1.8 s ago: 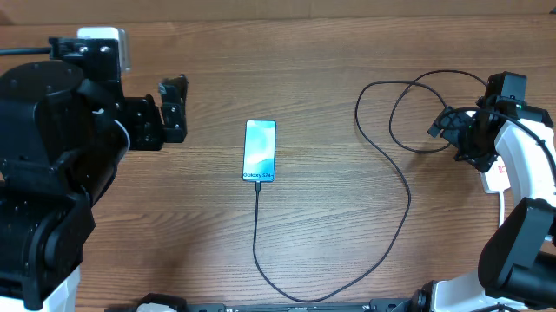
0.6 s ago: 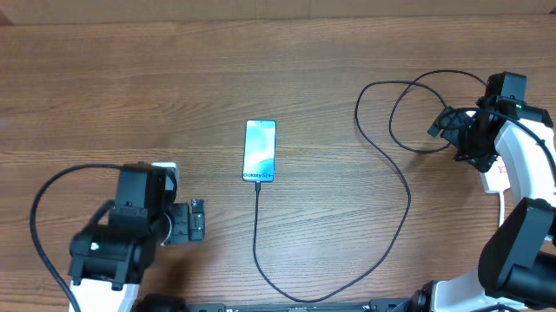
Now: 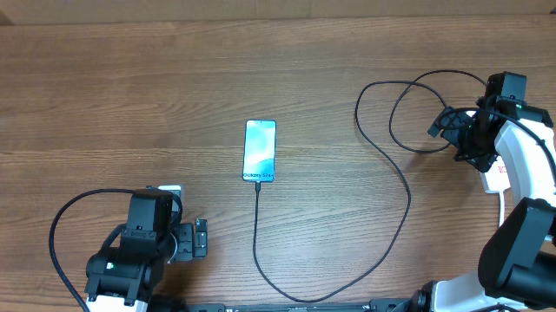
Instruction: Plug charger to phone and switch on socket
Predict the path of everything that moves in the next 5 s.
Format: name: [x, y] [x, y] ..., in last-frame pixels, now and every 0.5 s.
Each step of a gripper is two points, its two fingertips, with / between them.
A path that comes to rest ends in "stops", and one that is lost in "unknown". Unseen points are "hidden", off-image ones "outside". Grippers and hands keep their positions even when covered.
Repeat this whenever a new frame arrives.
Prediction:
robot's left gripper: [154, 234]/[201, 232] [149, 233]/[196, 231] [154, 195]/[201, 192] [171, 187]/[213, 187] [174, 181]/[215, 184] [176, 190]/[216, 194] [171, 185]/[213, 189] [162, 180]/[209, 188] stops

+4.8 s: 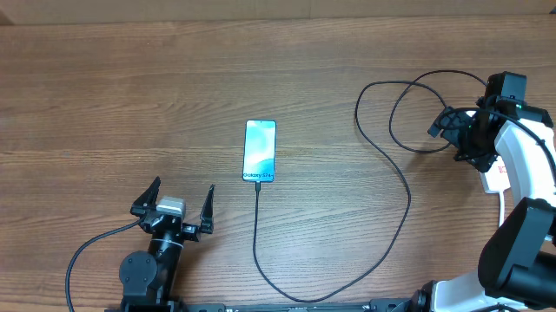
robot's right gripper: [432, 132]/[466, 157] [432, 132]/[466, 157] [432, 132]/[466, 157] [432, 132]/[466, 157] [433, 131]/[467, 156] [455, 109]/[493, 136] [436, 127]/[475, 152] [414, 166]/[452, 187] [408, 185]/[445, 206] [403, 170]/[438, 188] [400, 171]/[433, 189]

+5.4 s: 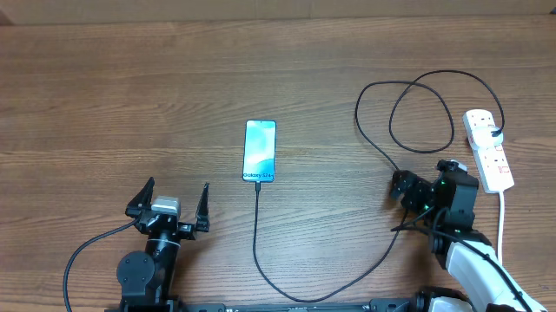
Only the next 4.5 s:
robot's right gripper: [397, 175]/[430, 192] [392, 170]/[424, 183] [390, 180]/[422, 192] [388, 184]/[421, 193] [384, 190]/[419, 194] [380, 195]/[417, 191] [372, 192]/[411, 179] [369, 190]/[410, 173] stops

